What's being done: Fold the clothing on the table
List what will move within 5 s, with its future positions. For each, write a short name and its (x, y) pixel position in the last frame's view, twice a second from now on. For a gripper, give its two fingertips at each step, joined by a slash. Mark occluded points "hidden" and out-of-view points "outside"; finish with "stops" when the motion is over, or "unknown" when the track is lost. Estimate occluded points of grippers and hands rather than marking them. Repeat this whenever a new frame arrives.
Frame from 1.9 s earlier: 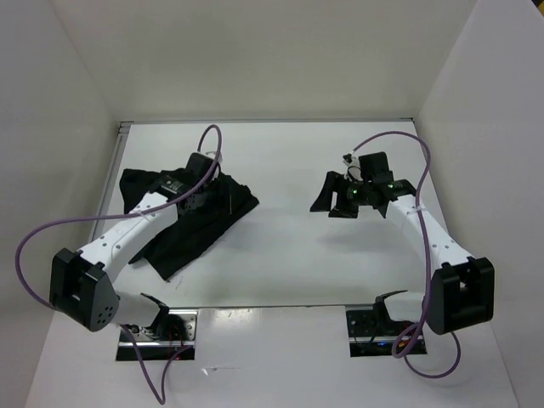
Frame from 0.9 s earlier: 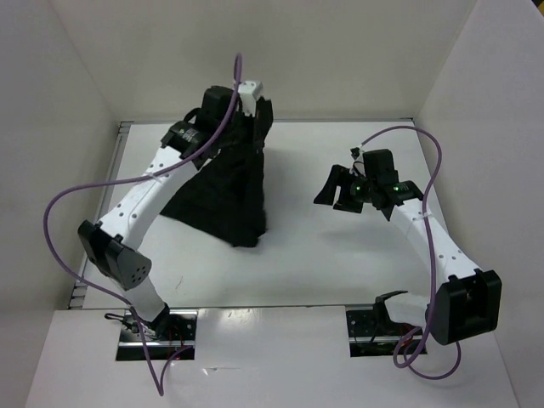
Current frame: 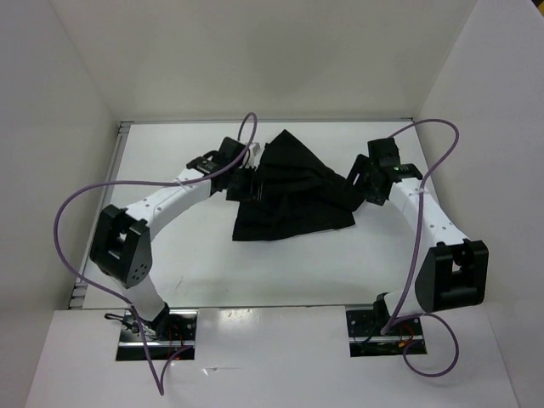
black pleated skirt: (292, 194) (292, 194) (283, 186) (283, 181) (283, 179) (285, 182) (289, 182) (276, 166) (288, 205) (293, 215) (294, 214)
robot's left gripper: (249, 200)/(267, 201) (258, 219)/(258, 219) (232, 192)/(232, 192) (235, 157)/(235, 157) (236, 153)/(236, 153) (233, 163)/(237, 162) (229, 232)/(236, 232) (226, 220)/(234, 220) (227, 224)/(235, 224) (230, 237)/(246, 238) (247, 249)/(263, 250)
robot's right gripper: (346, 189)/(366, 198) (356, 177)/(376, 189) (349, 192)/(369, 201) (324, 209)/(340, 212) (329, 215)/(339, 217) (334, 199)/(334, 199) (292, 186)/(292, 186) (306, 130)/(306, 130) (342, 234)/(342, 234) (350, 237)/(350, 237) (348, 238)/(348, 238)

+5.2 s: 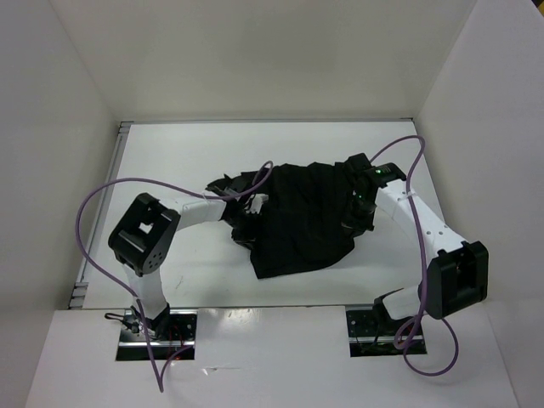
black pleated skirt: (294, 214) (287, 197) (281, 189) (282, 191) (284, 190) (287, 189) (287, 189) (287, 189) (286, 189) stops
robot's left gripper: (258, 251)/(259, 251) (238, 207)/(238, 207) (218, 219)/(236, 216) (225, 234)/(231, 233) (232, 239)/(238, 238) (249, 236)/(253, 236) (242, 232)/(242, 232) (232, 229)/(232, 229) (229, 231)/(229, 231) (229, 231)/(229, 231) (222, 233)/(222, 233)
robot's right gripper: (348, 238)/(348, 238) (336, 230)/(336, 230) (338, 227)/(338, 227) (340, 228)/(340, 228) (340, 228)/(340, 228) (341, 228)/(341, 228) (346, 228)/(346, 228) (343, 226)/(351, 227) (337, 222)/(349, 225) (340, 238)/(340, 238) (358, 232)/(358, 232)

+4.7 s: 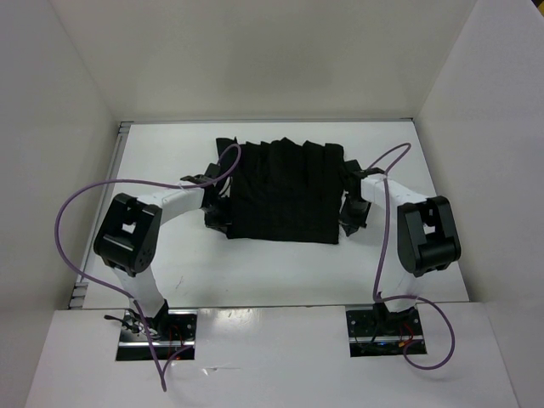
black pleated skirt: (284, 190) (282, 192) (280, 193) (274, 190) (280, 193) (284, 195) (284, 195) (282, 193) (279, 174) (286, 108) (273, 175)
robot's left gripper: (227, 232)/(227, 232) (217, 231)/(229, 230) (217, 229)/(228, 228) (212, 222)/(225, 220) (214, 225)/(227, 223) (216, 232)/(229, 228) (227, 229)/(236, 226) (235, 228)/(235, 228) (225, 228)/(225, 228) (220, 104)/(220, 104) (214, 183)/(214, 183)
robot's right gripper: (349, 235)/(349, 235) (345, 229)/(355, 232) (324, 234)/(334, 238) (329, 237)/(329, 237) (327, 227)/(327, 227) (338, 242)/(338, 242) (338, 242)/(338, 242) (338, 242)/(338, 242) (333, 232)/(333, 232) (343, 92)/(343, 92) (329, 195)/(329, 195)

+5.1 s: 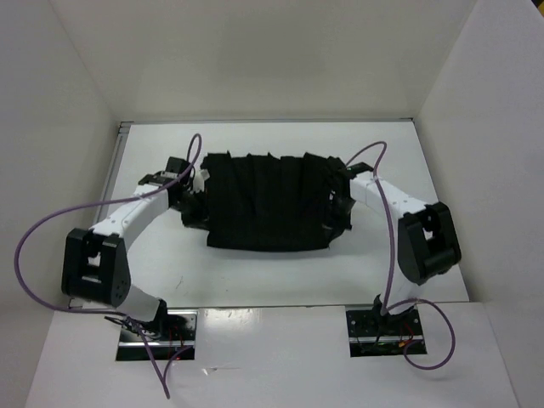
black pleated skirt: (269, 201) (265, 196) (278, 100) (268, 201) (265, 206) (261, 204) (260, 188) (262, 204) (268, 207) (274, 205) (277, 205)
robot's left gripper: (213, 227)/(213, 227) (220, 205)/(220, 205) (212, 101)/(212, 101) (215, 228)/(215, 228) (207, 246)/(207, 246) (203, 221)/(203, 221) (205, 201)/(205, 201) (199, 213)/(199, 213) (205, 211)/(205, 211) (199, 188)/(210, 179) (209, 166)/(210, 166)
robot's right gripper: (328, 240)/(328, 240) (320, 191)/(320, 191) (346, 85)/(346, 85) (327, 235)/(327, 235) (318, 266)/(318, 266) (326, 224)/(326, 224) (321, 202)/(321, 202) (323, 231)/(323, 231) (323, 213)/(323, 213) (327, 188)/(334, 193) (338, 171)/(350, 178)

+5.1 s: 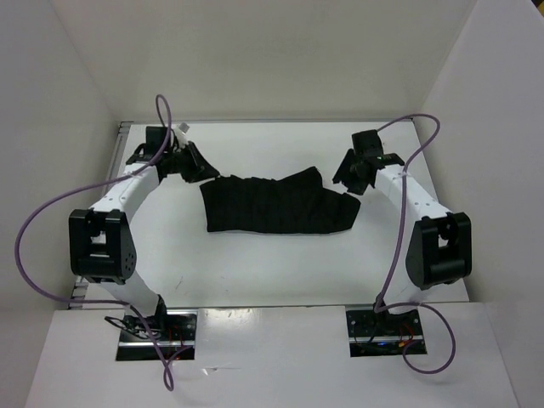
black pleated skirt: (277, 205) (277, 205) (278, 203) (279, 202) (277, 220) (277, 221) (274, 215) (267, 204) (264, 200) stops
robot's left gripper: (218, 173)/(218, 173) (228, 189)/(228, 188) (235, 199)/(235, 199) (234, 199)/(234, 199) (233, 200)/(238, 196) (228, 168)/(240, 162) (226, 195)/(238, 189) (228, 183)/(240, 177) (240, 180)/(252, 175) (225, 186)/(236, 182) (199, 186)/(199, 186)
robot's right gripper: (336, 182)/(348, 189) (322, 207)/(334, 211) (322, 211)/(322, 211) (334, 206)/(334, 206) (340, 248)/(349, 251) (327, 248)/(337, 252) (323, 245)/(333, 248) (321, 190)/(340, 197) (326, 190)/(344, 202) (309, 191)/(324, 201) (307, 193)/(321, 203)

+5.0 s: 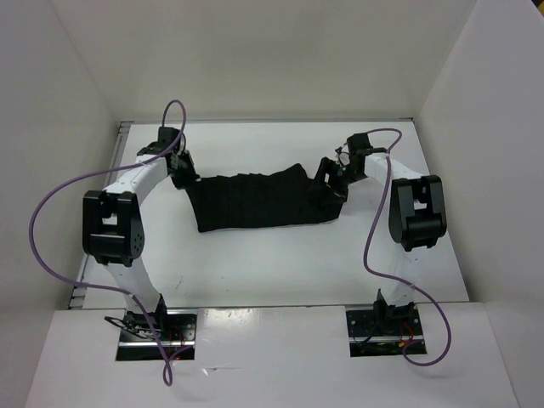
black pleated skirt: (264, 200) (264, 200) (264, 200) (265, 198) (269, 201) (272, 209) (268, 211) (268, 211) (266, 210) (266, 204) (266, 201)
robot's left gripper: (199, 186)/(199, 186) (201, 195)/(201, 195) (205, 198)/(205, 198) (206, 197)/(206, 197) (207, 197)/(207, 197) (208, 197)/(208, 197) (208, 164)/(213, 162) (214, 166)/(219, 164) (216, 169)/(221, 168) (245, 197)/(249, 196) (266, 223)/(266, 223)
robot's right gripper: (307, 193)/(321, 203) (307, 194)/(321, 203) (306, 199)/(318, 207) (307, 204)/(307, 204) (315, 195)/(315, 195) (313, 222)/(323, 226) (323, 225)/(344, 238) (322, 219)/(340, 233) (323, 218)/(330, 224) (325, 203)/(325, 203) (325, 200)/(325, 200)

